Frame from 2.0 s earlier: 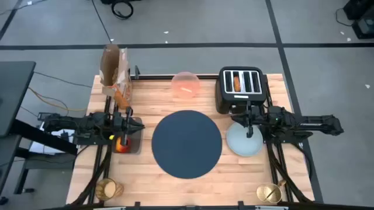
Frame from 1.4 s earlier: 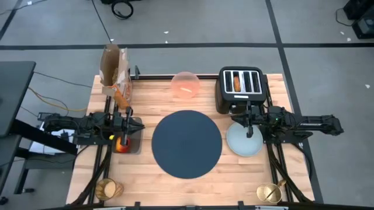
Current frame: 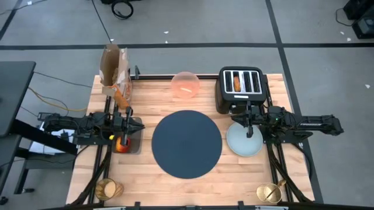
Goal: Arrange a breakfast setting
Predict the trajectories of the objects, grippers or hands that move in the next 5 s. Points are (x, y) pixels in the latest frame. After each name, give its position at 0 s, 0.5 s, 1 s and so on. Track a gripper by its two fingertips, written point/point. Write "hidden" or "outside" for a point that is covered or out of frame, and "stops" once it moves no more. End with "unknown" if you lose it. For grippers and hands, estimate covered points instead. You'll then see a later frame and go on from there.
robot's left gripper: (145, 127)/(145, 128) (144, 123)/(143, 124) (139, 116)/(139, 116) (137, 114)/(137, 114) (134, 99)/(134, 100) (119, 58)/(123, 61) (128, 63)/(138, 65) (117, 68)/(127, 68) (115, 68)/(123, 67) (117, 64)/(126, 63) (116, 64)/(127, 62)

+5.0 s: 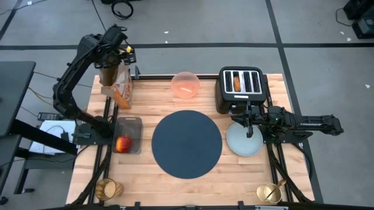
orange and white cereal box: (117, 79) (118, 79) (121, 81) (132, 86) (143, 88) (144, 90) (146, 92) stops
robot's left gripper: (116, 64)/(127, 62) (121, 69)/(129, 67) (126, 70)/(127, 70) (138, 78)/(138, 78) (150, 88)/(150, 89) (149, 91)/(151, 94) (151, 98)/(155, 104) (154, 96)/(158, 103) (156, 97)/(159, 104) (151, 85)/(155, 93) (149, 80)/(153, 87)
robot's right gripper: (230, 118)/(230, 117) (230, 118)/(230, 117) (230, 118)/(230, 117) (230, 118)/(230, 117) (231, 116)/(231, 115) (238, 108)/(238, 107) stops

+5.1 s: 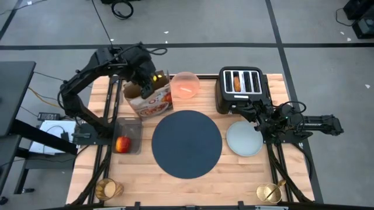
orange and white cereal box: (148, 94) (147, 94) (146, 93) (145, 92) (131, 81) (132, 82) stops
robot's left gripper: (150, 80)/(154, 87) (148, 79)/(152, 85) (153, 95)/(155, 101) (149, 94)/(149, 94) (137, 78)/(137, 78) (135, 75)/(135, 75) (137, 82)/(139, 83) (138, 77)/(143, 82) (139, 77)/(144, 82) stops

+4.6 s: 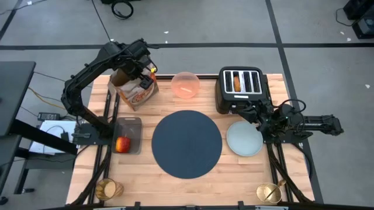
translucent pink bowl: (185, 85) (185, 85) (185, 85) (185, 85) (185, 85) (185, 85) (185, 85) (186, 97) (186, 117) (186, 136) (187, 136)
robot's left gripper: (138, 77)/(148, 85) (136, 75)/(146, 82) (136, 55)/(147, 63) (173, 54)/(181, 67) (192, 86)/(197, 96) (188, 89)/(192, 99) (186, 96)/(189, 102) (186, 99)/(187, 99) (184, 122)/(184, 122) (184, 158)/(184, 158) (186, 149)/(186, 150)
robot's right gripper: (237, 111)/(236, 111) (237, 111)/(236, 111) (237, 111)/(236, 111) (238, 111)/(237, 110) (246, 106)/(245, 105) (246, 105)/(245, 104) (246, 103)/(246, 102) (253, 96)/(253, 96) (255, 93)/(254, 93) (240, 104)/(240, 104) (242, 107)/(241, 106)

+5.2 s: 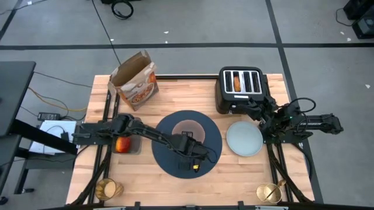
robot's left gripper: (188, 151)/(188, 152) (187, 154)/(187, 155) (185, 154)/(184, 155) (185, 155)/(185, 159) (188, 149)/(188, 156) (177, 101)/(183, 107) (135, 72)/(148, 77) (135, 70)/(145, 74) (140, 70)/(147, 74) (141, 71)/(145, 73) (144, 72)/(145, 72)

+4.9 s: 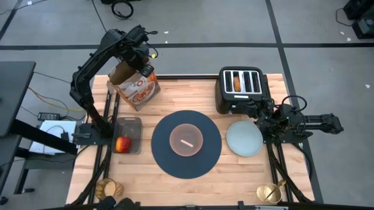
orange and white cereal box: (134, 82) (146, 89) (154, 94) (155, 92) (156, 94) (159, 96) (162, 94) (165, 92) (173, 98) (192, 105) (212, 110)
robot's left gripper: (144, 72)/(144, 72) (151, 70)/(151, 70) (155, 86)/(155, 86) (148, 81)/(148, 81) (147, 87)/(147, 87) (147, 88)/(147, 88) (149, 87)/(149, 87) (151, 83)/(151, 84) (141, 68)/(138, 78) (131, 63)/(130, 73) (164, 69)/(163, 78)
robot's right gripper: (238, 103)/(238, 102) (235, 104)/(234, 98) (208, 108)/(207, 101) (192, 115)/(190, 106) (187, 108)/(181, 98) (190, 107)/(183, 98) (193, 104)/(185, 94) (194, 103)/(187, 94) (204, 101)/(196, 92) (231, 105)/(220, 96) (244, 113)/(236, 104)

